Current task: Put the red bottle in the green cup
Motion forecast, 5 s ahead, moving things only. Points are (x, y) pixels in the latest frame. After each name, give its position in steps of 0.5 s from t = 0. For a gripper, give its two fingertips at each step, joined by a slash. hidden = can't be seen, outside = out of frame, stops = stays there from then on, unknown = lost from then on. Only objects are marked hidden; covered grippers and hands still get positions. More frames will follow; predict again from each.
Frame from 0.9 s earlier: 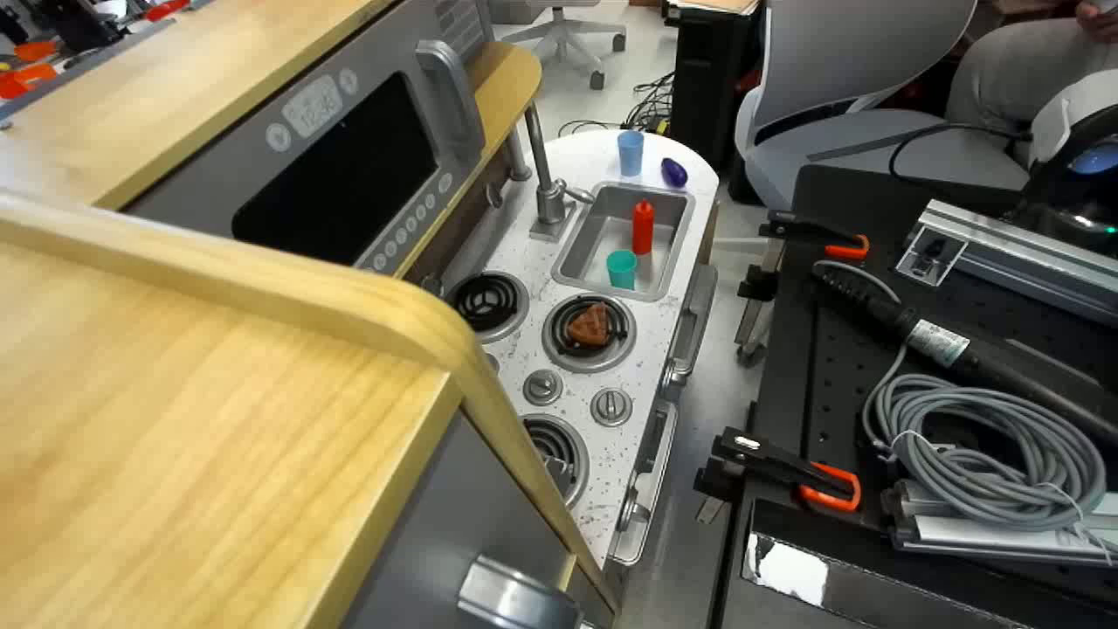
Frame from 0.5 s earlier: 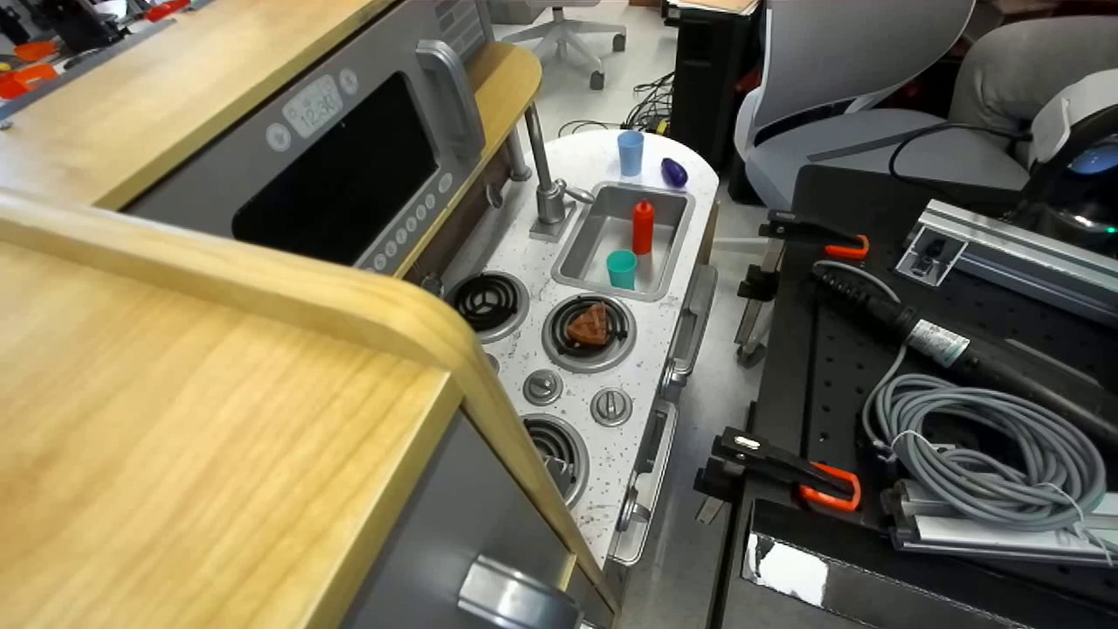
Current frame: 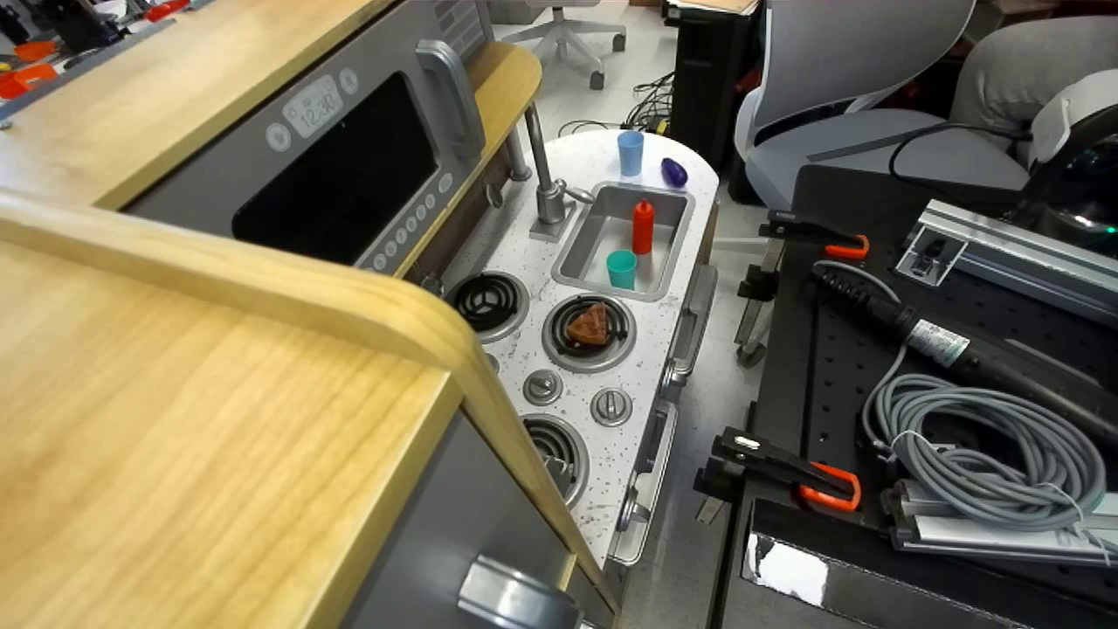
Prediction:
gripper: outside outside outside outside outside (768, 32)/(766, 76) (730, 127)/(729, 163) (697, 163)/(696, 196) (668, 171)/(664, 205) (653, 183)/(648, 218) (646, 203)/(642, 230)

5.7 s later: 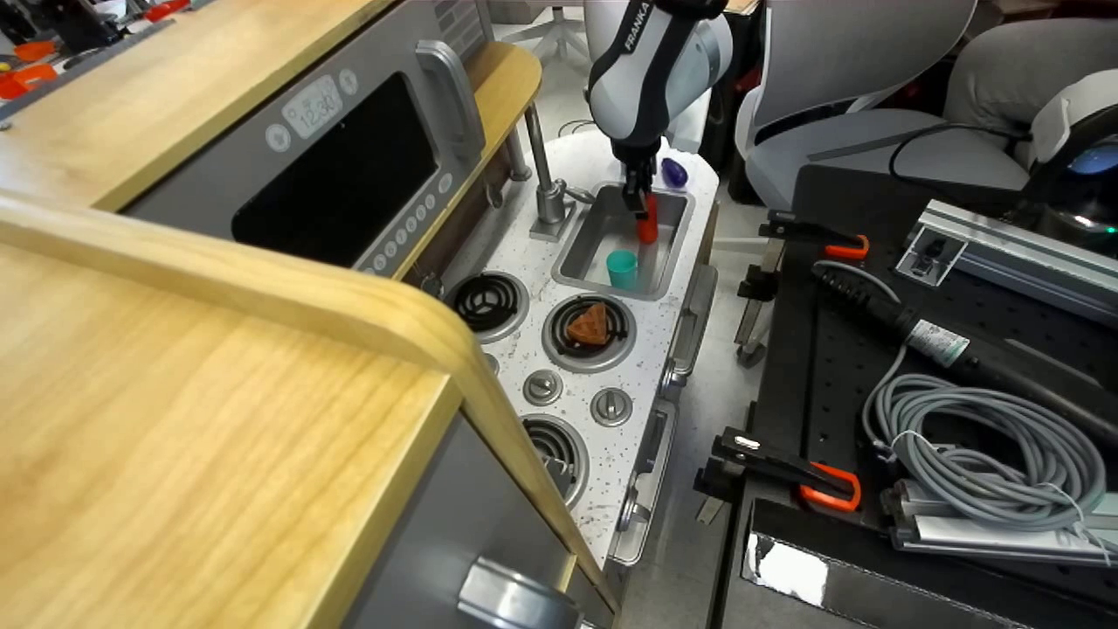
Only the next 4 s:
red bottle: (646, 218) (640, 198) (620, 187) (619, 192) (622, 210) (624, 230) (626, 251) (628, 265) (630, 269)
gripper: (647, 202)/(643, 217) (640, 182)/(636, 196) (619, 167)/(613, 181) (622, 172)/(617, 187) (627, 189)/(623, 204) (621, 211)/(620, 227) (628, 231)/(628, 247) (625, 220)/(625, 240) (643, 186)/(642, 225)

